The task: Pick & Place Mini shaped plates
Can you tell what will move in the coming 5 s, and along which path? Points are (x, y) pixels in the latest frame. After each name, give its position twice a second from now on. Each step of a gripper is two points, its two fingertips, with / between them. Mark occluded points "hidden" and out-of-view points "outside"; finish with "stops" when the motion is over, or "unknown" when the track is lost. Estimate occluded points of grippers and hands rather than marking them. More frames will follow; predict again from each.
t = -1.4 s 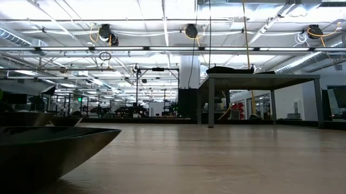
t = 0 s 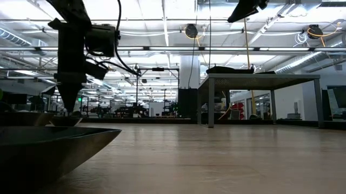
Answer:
small round black dish: (65, 122) (89, 110) (112, 98) (163, 86) (189, 114) (196, 124) (198, 125) stops
square black dish: (25, 121) (25, 121) (25, 121) (25, 121) (25, 121) (25, 121) (25, 121) (25, 121) (25, 121) (25, 121) (50, 108)
robot's left gripper: (67, 110)/(68, 112) (68, 124)/(67, 129) (84, 116)/(84, 116) (170, 80)/(170, 80) (189, 116)/(189, 116) (203, 91)/(204, 95) (110, 65)/(113, 62) (43, 83)/(47, 85) (23, 113)/(37, 118) (25, 123)/(37, 130) (25, 122)/(25, 122)
robot's right gripper: (228, 22)/(231, 22) (228, 21)/(230, 22) (227, 21)/(230, 22) (224, 18)/(227, 20) (220, 34)/(223, 35) (220, 32)/(223, 34) (219, 26)/(222, 29) stops

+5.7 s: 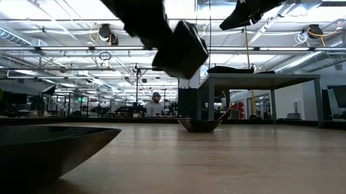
square black dish: (181, 51) (212, 94) (216, 125) stops
shallow pointed black dish: (32, 155) (32, 155) (32, 155) (32, 155) (32, 155) (31, 158) (34, 160) (81, 107) (240, 82) (285, 105) (278, 131)
robot's left gripper: (183, 53)/(182, 53) (214, 101)/(213, 101) (210, 112)/(211, 113) (236, 39)/(242, 18) (53, 75)/(11, 39) (13, 147)/outside (22, 155)/outside (97, 108)/(97, 108) (224, 82)/(224, 82) (257, 101)/(258, 101) (247, 116)/(248, 115)
robot's right gripper: (220, 28)/(222, 29) (220, 29)/(222, 30) (224, 35)/(225, 36) (229, 42)/(230, 43) (227, 38)/(228, 38) (227, 38)/(228, 38) (227, 39)/(228, 39) (229, 40)/(229, 41) (228, 39)/(229, 40) (233, 28)/(234, 30) (235, 24)/(236, 27)

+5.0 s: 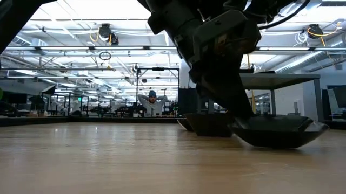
square black dish: (215, 125) (215, 125) (215, 125) (215, 125) (215, 125) (213, 125) (214, 115) (213, 71) (215, 38) (226, 45) (238, 52)
robot's left gripper: (247, 116)/(248, 115) (243, 60)/(248, 51) (193, 9)/outside outside outside outside outside outside (93, 8)/outside (93, 22)/(91, 14) (94, 23)/(91, 15)
robot's right gripper: (235, 24)/(236, 27) (237, 17)/(235, 22) (240, 37)/(234, 42) (251, 77)/(239, 81) (247, 110)/(232, 107) (238, 129)/(226, 124) (234, 128)/(228, 126) (227, 100)/(227, 100) (221, 34)/(221, 34) (232, 36)/(232, 36) (237, 53)/(237, 53)

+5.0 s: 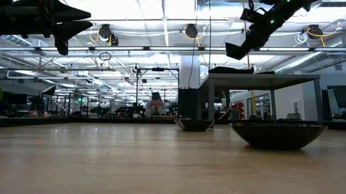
small round black dish: (195, 125) (195, 125) (195, 125) (195, 125) (195, 125) (195, 125) (195, 125) (191, 106) (204, 21) (223, 54) (222, 61)
square black dish: (238, 52) (239, 61) hidden hidden hidden hidden hidden hidden hidden hidden hidden
robot's right gripper: (237, 53)/(237, 53) (241, 64)/(241, 64) (239, 63)/(239, 62) (222, 26)/(221, 29) (217, 72)/(211, 73) (206, 115)/(198, 111) (202, 132)/(197, 128) (193, 108)/(193, 108) (205, 16)/(205, 16) (225, 53)/(225, 53) (223, 59)/(223, 59)

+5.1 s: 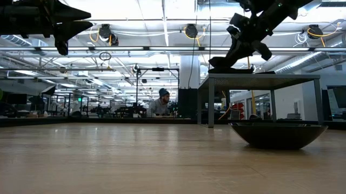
small round black dish: (222, 63) (222, 67) (221, 70) hidden hidden hidden hidden hidden hidden hidden hidden
shallow pointed black dish: (279, 135) (279, 135) (279, 135) (279, 135) (279, 135) (278, 135) (259, 126) (206, 71) (208, 37) (219, 49) (227, 51)
robot's right gripper: (224, 61)/(224, 61) (225, 62)/(223, 61) (224, 46)/(223, 44) (244, 30)/(239, 36) (265, 84)/(253, 98) (246, 130)/(239, 141) (237, 136)/(237, 137) (196, 74)/(196, 74) (204, 27)/(204, 27) (225, 53)/(225, 53) (236, 48)/(236, 48)

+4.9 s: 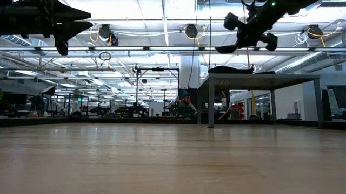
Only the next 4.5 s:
shallow pointed black dish: (227, 49) (227, 55) (224, 63) (223, 67) stops
robot's right gripper: (234, 48)/(234, 48) (236, 53)/(236, 53) (232, 62)/(232, 62) (231, 65)/(231, 65) (228, 63)/(232, 65) (219, 39)/(225, 41) outside (253, 2)/(256, 7) (256, 15)/(257, 20) (268, 21)/(268, 28)

